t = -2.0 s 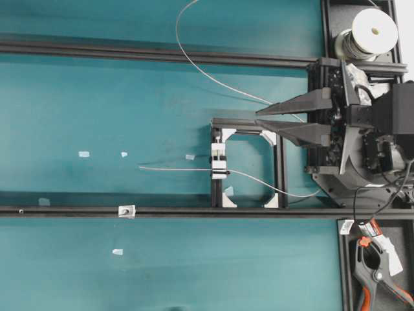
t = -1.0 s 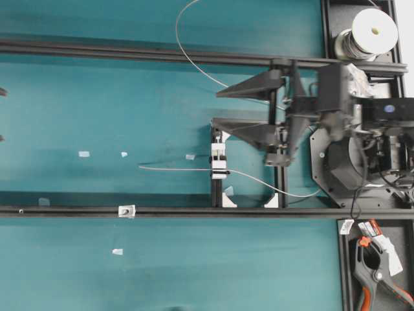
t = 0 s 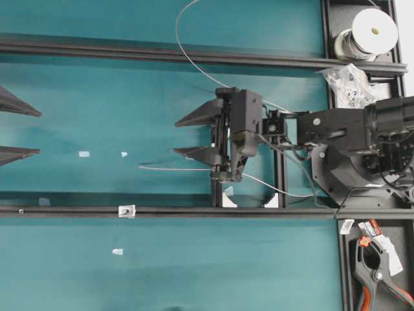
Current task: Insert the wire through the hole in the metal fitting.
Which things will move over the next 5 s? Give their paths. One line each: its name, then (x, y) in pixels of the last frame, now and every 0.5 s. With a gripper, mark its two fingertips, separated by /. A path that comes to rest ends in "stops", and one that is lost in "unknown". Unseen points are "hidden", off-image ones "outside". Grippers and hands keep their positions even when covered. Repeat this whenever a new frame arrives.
thin silver wire: (249, 176) (249, 176) (249, 176) (249, 176) (250, 176) (250, 176) (250, 176) (249, 176) (255, 176) (271, 179) (283, 197)
robot's left gripper: (42, 115)/(41, 153) (49, 118)/(48, 156) stops
robot's right gripper: (178, 155)/(181, 124) (177, 164)/(180, 134) (173, 170)/(176, 141) (171, 178)/(174, 150) (171, 177)/(174, 155) (176, 173)/(178, 161) (176, 166)/(176, 165) (173, 164)/(173, 163) (183, 146)/(183, 145) (206, 137)/(206, 137) (217, 160)/(217, 159)

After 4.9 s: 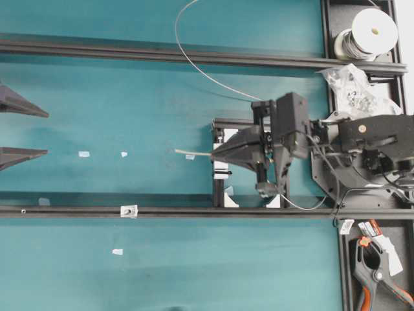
thin silver wire: (283, 195) (283, 205) (281, 213) (278, 221) (276, 221) (274, 221) (272, 221) (269, 220) (266, 219) (263, 216) (260, 215)
robot's left gripper: (50, 116)/(49, 154) (35, 112)/(34, 150) (34, 117)/(32, 154) (36, 131)/(31, 169) (48, 146)/(41, 183) (47, 152)/(38, 191) (48, 152)/(39, 191) (49, 153)/(40, 192) (61, 163)/(51, 200) (68, 168)/(59, 206) (69, 169)/(60, 206)
robot's right gripper: (216, 156)/(216, 155) (214, 170)/(214, 170) (214, 183)/(214, 183) (207, 199)/(207, 198) (203, 205)/(203, 204) (203, 209)/(203, 208) (202, 210)/(202, 209) (196, 218)/(196, 217) (193, 221)/(193, 220) (192, 220)/(192, 220) (184, 214)/(184, 213)

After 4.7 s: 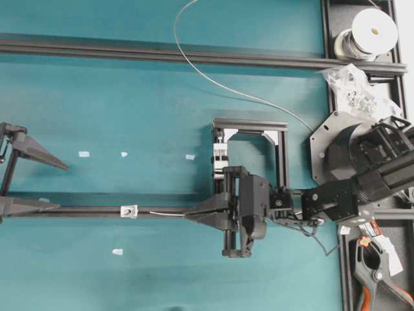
thin silver wire: (262, 216) (259, 214) (256, 213) (253, 213) (251, 213) (251, 213) (253, 210) (254, 209) (255, 210) (254, 212) (252, 214)
robot's right gripper: (189, 217)/(189, 216) (183, 214)/(184, 213) (182, 213)/(182, 213) (176, 215)/(176, 214) (174, 215)/(174, 214) (174, 214)/(174, 213) (175, 211)/(176, 210) (176, 208)/(177, 208) (179, 211)/(179, 210) (178, 214)/(178, 213) (174, 217)/(174, 217)

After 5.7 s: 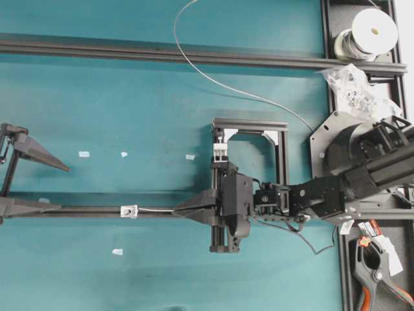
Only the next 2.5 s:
thin silver wire: (254, 211) (253, 212) (250, 212) (238, 208) (226, 208) (219, 209)
robot's left gripper: (70, 170)/(60, 207) (70, 170)/(61, 207) (70, 169)/(61, 207) (70, 170)/(61, 207) (75, 170)/(65, 208) (87, 176)/(78, 212)
robot's right gripper: (178, 212)/(178, 211) (178, 213)/(178, 212) (173, 215)/(173, 215) (160, 208)/(160, 207) (141, 212)/(141, 211) (139, 212)/(140, 211)

